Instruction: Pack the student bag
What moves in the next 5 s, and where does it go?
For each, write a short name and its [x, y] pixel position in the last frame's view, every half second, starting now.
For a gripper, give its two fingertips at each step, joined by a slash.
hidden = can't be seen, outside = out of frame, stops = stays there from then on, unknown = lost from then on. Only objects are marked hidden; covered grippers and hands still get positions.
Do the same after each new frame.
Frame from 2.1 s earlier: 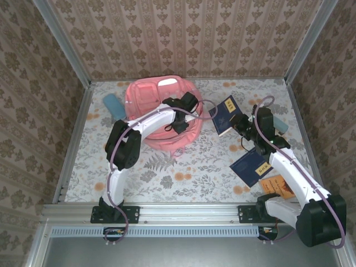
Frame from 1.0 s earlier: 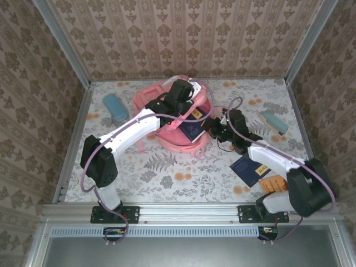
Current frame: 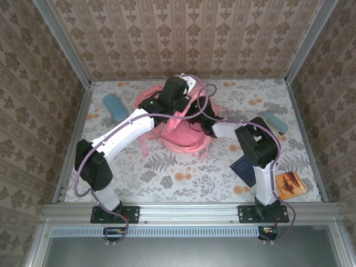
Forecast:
pink backpack: [174, 114] [174, 115] [165, 118] stops
navy book with yellow label: [253, 166] [253, 166] [253, 166] [253, 166] [251, 164] [235, 155] [230, 153] [229, 153] [228, 153] [227, 153] [225, 152]
robot's left gripper: [180, 92]/[180, 92] [179, 92]/[179, 92] [174, 110]/[176, 111] [162, 109]/[180, 117] [150, 109]/[170, 114] [153, 111]/[173, 115] [183, 120]/[200, 123] [211, 138]/[220, 139] [213, 146]/[217, 147] stops
robot's right gripper: [179, 103]/[183, 110] [192, 112]/[194, 117] [221, 121]/[232, 130] [244, 143]/[258, 153] [240, 147]/[253, 156] [216, 138]/[228, 145] [226, 137]/[240, 143] [238, 150]/[249, 155] [235, 153]/[243, 157] [234, 154]/[241, 157] [235, 152]/[238, 153]

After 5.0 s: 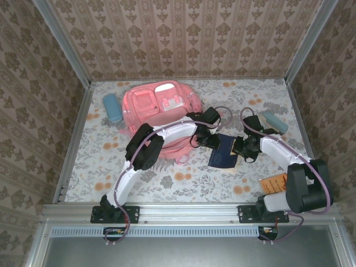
navy book with yellow label: [225, 152] [226, 151] [214, 138] [201, 125] [193, 117] [190, 112] [185, 105] [177, 93] [179, 96] [192, 105] [211, 111]
robot's left gripper: [212, 148]/[215, 148] [210, 146]/[215, 147] [187, 115]/[202, 116] [182, 121]/[190, 114] [186, 116]/[191, 110] [184, 110]/[185, 109] [173, 98]/[173, 98] [169, 92]/[170, 92] [170, 95]/[171, 94] [162, 111]/[170, 102] [154, 124]/[170, 122]
robot's right gripper: [235, 152]/[238, 153] [237, 149]/[237, 149] [232, 129]/[233, 129] [211, 115]/[211, 115] [204, 112]/[204, 112] [204, 110]/[207, 113] [199, 114]/[204, 125] [182, 105]/[182, 119] [184, 103]/[184, 109] [194, 113]/[194, 114] [215, 118]/[217, 119]

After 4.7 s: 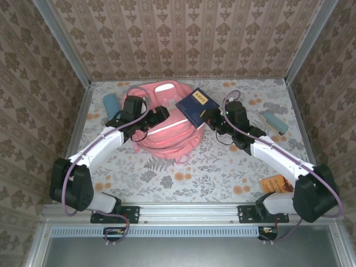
pink backpack: [164, 119] [164, 119] [164, 119] [163, 118] [165, 117] [169, 118] [169, 119] stops
navy book with yellow label: [198, 108] [217, 113] [223, 116] [226, 119] [225, 120] [216, 122] [199, 120] hidden hidden hidden hidden
robot's left gripper: [155, 122]/[167, 114] [162, 125]/[178, 129] [175, 127]/[184, 136] [176, 128]/[181, 134] [175, 110]/[176, 112] [178, 99]/[179, 100] stops
robot's right gripper: [202, 115]/[203, 115] [220, 119]/[221, 120] [225, 124]/[226, 124] [229, 126]/[230, 127] [230, 128]/[231, 128] [221, 130]/[222, 131] [200, 128]/[201, 129] [185, 119]/[186, 120] [177, 117]/[178, 119] [176, 114]/[182, 123] [186, 125]/[188, 129]

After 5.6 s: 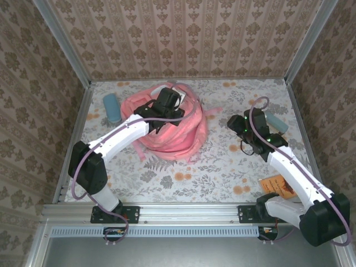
orange paperback book: [283, 187] [283, 187] [283, 187] [269, 178] [255, 169] [241, 160] [236, 159] [230, 157] [226, 156] stops
robot's left gripper: [173, 110]/[179, 113] [160, 112]/[178, 115] [161, 112]/[180, 115] [162, 112]/[181, 115] [168, 114]/[186, 117] [189, 119]/[205, 120] [209, 133]/[220, 134] [212, 144]/[219, 145] [215, 149]/[219, 150] [215, 149]/[219, 149] [212, 145]/[219, 147]
robot's right gripper: [232, 121]/[242, 129] [262, 141]/[279, 155] [273, 161]/[285, 179] [264, 156]/[274, 172] [227, 141]/[239, 154] [248, 142]/[264, 153] [240, 154]/[250, 161] [232, 151]/[240, 156] [232, 152]/[240, 157] [233, 153]/[236, 155] [235, 149]/[236, 149]

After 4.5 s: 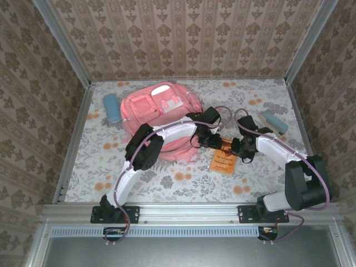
orange paperback book: [225, 156] [226, 154] [213, 139] [203, 126] [197, 125] [190, 116] [180, 99] [181, 99] [185, 103] [208, 107] [224, 111]
robot's left gripper: [215, 149]/[219, 149] [211, 145]/[219, 146] [188, 112]/[204, 112] [193, 120]/[205, 117] [197, 116]/[200, 115] [180, 105]/[182, 104] [171, 94]/[172, 92] [172, 94]/[173, 92] [171, 101]/[172, 94] [155, 122]/[168, 112] [170, 125]/[186, 129]
robot's right gripper: [233, 153]/[236, 154] [235, 149]/[236, 149] [230, 135]/[230, 135] [212, 123]/[212, 123] [211, 121]/[214, 123] [213, 118]/[222, 128] [194, 111]/[198, 124] [189, 105]/[190, 116] [191, 109]/[192, 112] [210, 114]/[212, 116] [230, 116]/[232, 118]

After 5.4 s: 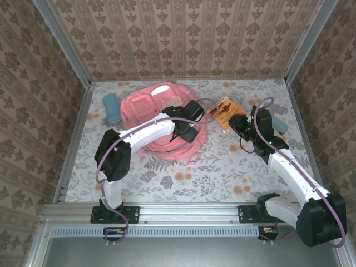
pink backpack: [165, 121] [165, 121] [165, 121] [168, 120] [171, 120] [173, 120] [174, 120] [174, 120] [175, 119] stops
orange paperback book: [226, 114] [227, 115] [227, 115] [221, 117] [214, 120] hidden hidden hidden hidden hidden hidden
robot's left gripper: [180, 129]/[190, 136] [177, 130]/[185, 138] [177, 130]/[182, 136] [179, 126]/[180, 128] [179, 101]/[180, 102] [182, 101]/[183, 102] [184, 102]/[185, 102] [183, 101]/[183, 101] [184, 101]/[185, 102] [186, 96]/[200, 101] [148, 128]/[162, 123]
robot's right gripper: [231, 119]/[233, 121] [231, 119]/[233, 122] [231, 119]/[233, 122] [235, 120]/[237, 123] [228, 123]/[230, 125] [200, 126]/[202, 128] [181, 114]/[182, 116] [184, 113]/[189, 122] [206, 118]/[211, 128] [227, 128]/[237, 137] [195, 141]/[208, 142]

